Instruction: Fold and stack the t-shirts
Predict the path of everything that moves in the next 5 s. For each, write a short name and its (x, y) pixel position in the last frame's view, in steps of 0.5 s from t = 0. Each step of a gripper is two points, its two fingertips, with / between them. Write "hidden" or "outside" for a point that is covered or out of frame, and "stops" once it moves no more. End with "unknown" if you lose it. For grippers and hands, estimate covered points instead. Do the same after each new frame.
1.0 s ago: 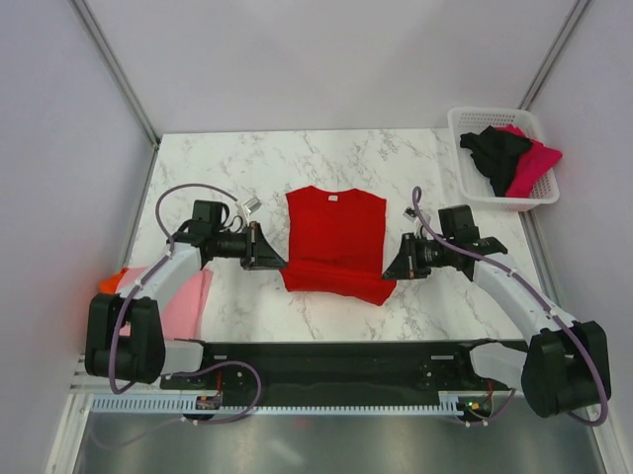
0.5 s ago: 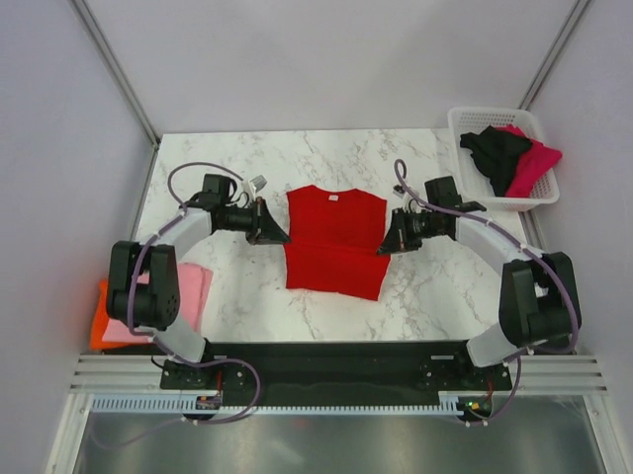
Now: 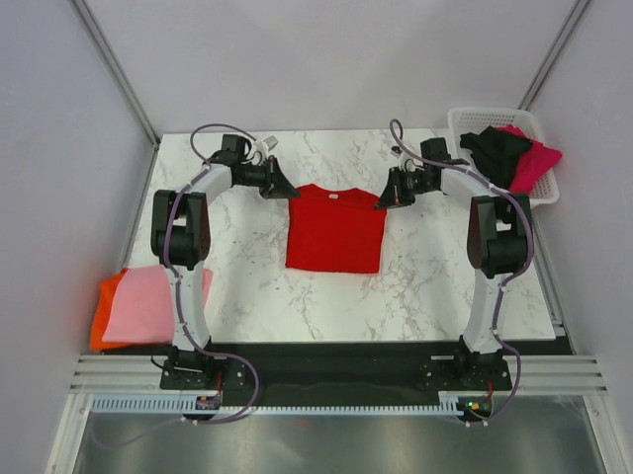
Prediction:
red t-shirt: (335, 230) (337, 219) (337, 216) (337, 207) (337, 204) (337, 204) (339, 206) (346, 217) (320, 249) (285, 278) (247, 288)
robot's left gripper: (299, 196)/(299, 196) (305, 182)/(305, 182) (304, 179)/(304, 179) (300, 158)/(304, 157) (279, 165)/(293, 163) (287, 189)/(300, 185) (292, 198)/(305, 190) (320, 215)/(320, 215) (292, 241)/(292, 241) (263, 272)/(263, 272) (230, 274)/(230, 274)
robot's right gripper: (376, 208)/(376, 208) (376, 192)/(376, 192) (375, 188)/(375, 188) (364, 164)/(366, 164) (375, 150)/(386, 149) (354, 177)/(362, 176) (354, 191)/(363, 191) (356, 202)/(365, 202) (378, 178)/(387, 177) (384, 178)/(393, 175) (384, 182)/(394, 178)

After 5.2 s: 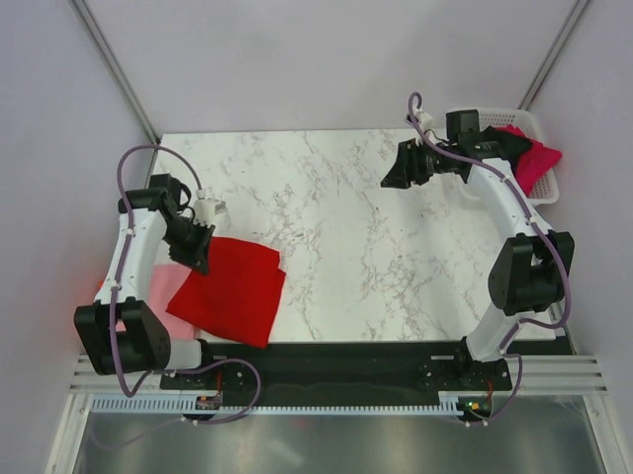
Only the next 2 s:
red t-shirt: (229, 290) (191, 290) (172, 289) (165, 292) (165, 293)
robot's left gripper: (206, 272)/(206, 272) (162, 272)/(162, 272) (131, 272)/(131, 272) (119, 275)/(119, 275) (113, 207)/(149, 217)
robot's right gripper: (381, 184)/(391, 179) (374, 189)/(383, 184) (371, 191)/(380, 187) (367, 193)/(374, 189) (364, 197)/(377, 189)

